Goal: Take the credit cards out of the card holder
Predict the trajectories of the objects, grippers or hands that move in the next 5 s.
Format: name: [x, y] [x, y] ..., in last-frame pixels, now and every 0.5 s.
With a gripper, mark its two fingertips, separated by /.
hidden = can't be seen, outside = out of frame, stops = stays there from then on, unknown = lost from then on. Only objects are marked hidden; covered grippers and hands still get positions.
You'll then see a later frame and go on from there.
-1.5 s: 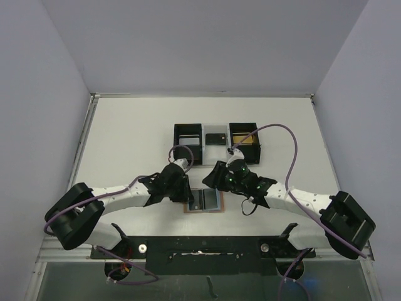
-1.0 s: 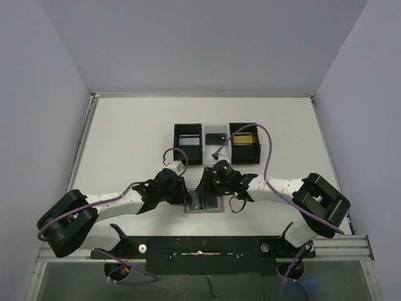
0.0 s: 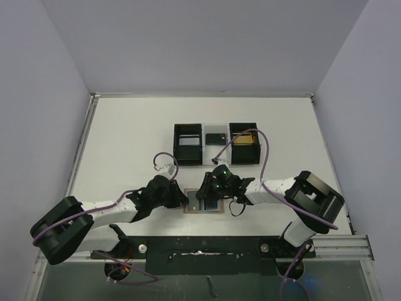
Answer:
black credit card: [195, 200] [200, 200] [206, 201] [211, 201] [211, 201] [210, 201] [210, 201] [210, 201] [213, 192] [220, 182] [230, 168]
robot's left gripper: [188, 200]/[188, 200] [185, 200]/[185, 200] [178, 200]/[178, 200] [192, 187]/[194, 187] [195, 201]/[195, 201] [195, 201]/[195, 201] [196, 201]/[196, 201] [196, 201]/[196, 201] [192, 201]/[192, 201] [199, 192]/[204, 192] [194, 203]/[198, 203]
robot's right gripper: [196, 196]/[199, 196] [200, 197]/[200, 197] [203, 196]/[203, 196] [207, 196]/[207, 196] [208, 196]/[208, 196] [208, 196]/[211, 198] [204, 200]/[205, 200] [204, 201]/[204, 201] [211, 194]/[211, 194] [219, 184]/[219, 184] [229, 170]/[229, 170]

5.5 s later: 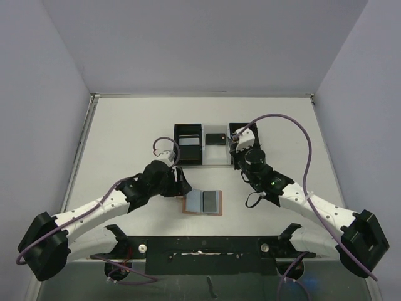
black credit card: [231, 145] hidden hidden hidden hidden hidden hidden [216, 139] stops
robot's left gripper: [181, 189]/[191, 188] [158, 170]/[172, 169] [150, 167]/[165, 166] [149, 168]/[165, 167] [148, 168]/[164, 167] [148, 168]/[164, 167] [149, 168]/[165, 168] [150, 169]/[165, 168] [170, 165]/[181, 165] [205, 186]/[212, 188] [201, 192]/[205, 192]
robot's right gripper: [231, 149]/[231, 149] [224, 131]/[224, 131] [219, 137]/[219, 137] [217, 133]/[217, 133] [216, 135]/[216, 134] [215, 138]/[217, 132] [213, 139]/[216, 131] [211, 127]/[218, 117] [230, 124]/[251, 119] [228, 173]/[241, 176] [220, 191]/[227, 193]

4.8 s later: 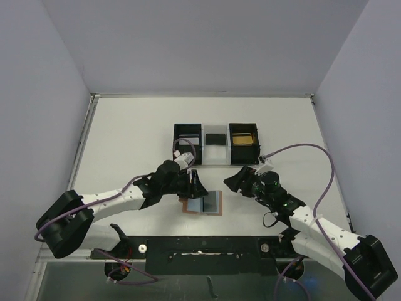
robot's left gripper: [201, 193]/[208, 193] [201, 193]/[205, 192] [201, 198]/[205, 197] [201, 200]/[204, 200] [201, 201]/[203, 200] [202, 201]/[202, 201] [201, 201]/[201, 201] stops
robot's right gripper: [224, 181]/[234, 184] [217, 194]/[221, 195] [213, 196]/[214, 196] [211, 199]/[213, 200] [210, 199]/[212, 199] [211, 199]/[213, 200] [211, 199]/[214, 200] [206, 198]/[210, 198] stops

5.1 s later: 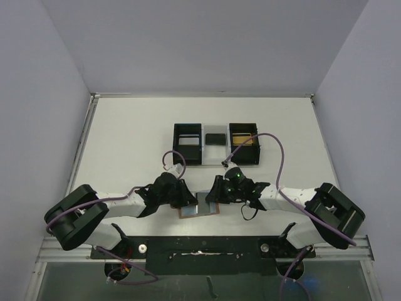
robot's left gripper: [198, 202]/[198, 202] [195, 201]/[195, 201] [195, 201]/[195, 201] [194, 202]/[194, 202] [191, 200]/[191, 200] [190, 201]/[193, 200] [193, 200]/[193, 200] [190, 200]/[190, 200] [191, 200]/[192, 200] [194, 198]/[194, 198] [186, 199]/[186, 199]

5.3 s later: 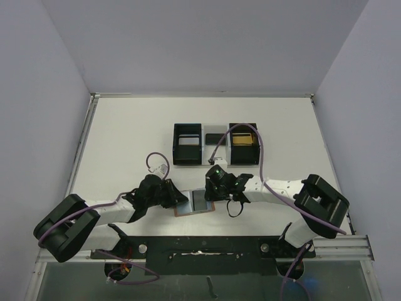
brown card holder: [194, 202] [194, 202] [193, 202] [192, 202] [193, 202] [190, 204] [189, 205] [187, 206] [184, 206] stops
black credit card: [200, 201] [199, 200] [198, 200] [197, 200] [198, 201] [195, 203] [193, 204] [192, 204] [188, 205] stops
robot's left gripper: [187, 200]/[188, 199] [187, 200]/[191, 198] [190, 200]/[193, 199] [192, 199]/[194, 198] [193, 199]/[193, 199] [189, 202]/[189, 202] [187, 202]/[187, 202] [186, 202]/[186, 202] [182, 202]/[182, 202] stops
robot's right gripper: [205, 197]/[208, 197] [201, 195]/[204, 195] [200, 196]/[202, 197] [200, 197]/[202, 197] [201, 197]/[203, 197] [203, 200]/[204, 201] [200, 198]/[204, 197] [199, 198]/[203, 198] [199, 199]/[202, 198] [198, 199]/[202, 198] [181, 196]/[192, 193]

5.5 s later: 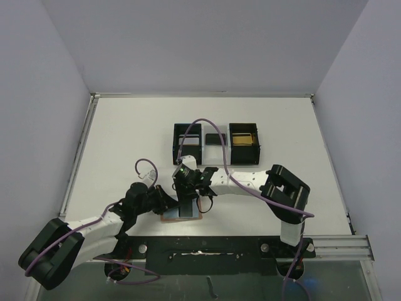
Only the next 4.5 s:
black credit card: [185, 207] [184, 207] [183, 207] [182, 208] [182, 208] [180, 207] [180, 206] [179, 206] [176, 201] [179, 193]
robot's left gripper: [181, 204]/[181, 204] [180, 204]/[180, 204] [177, 205]/[177, 205] [179, 207]/[181, 206] [179, 206]/[179, 206] [176, 206]/[176, 206] [177, 205]/[177, 205] [178, 207]/[179, 206] [176, 202]/[176, 202] [178, 194]/[178, 194]
robot's right gripper: [180, 197]/[190, 195] [184, 198]/[189, 196] [184, 198]/[189, 197] [184, 198]/[189, 197] [184, 199]/[189, 197] [179, 195]/[190, 191] [180, 204]/[187, 204] [178, 203]/[184, 204] [186, 198]/[191, 199] [194, 185]/[203, 186]

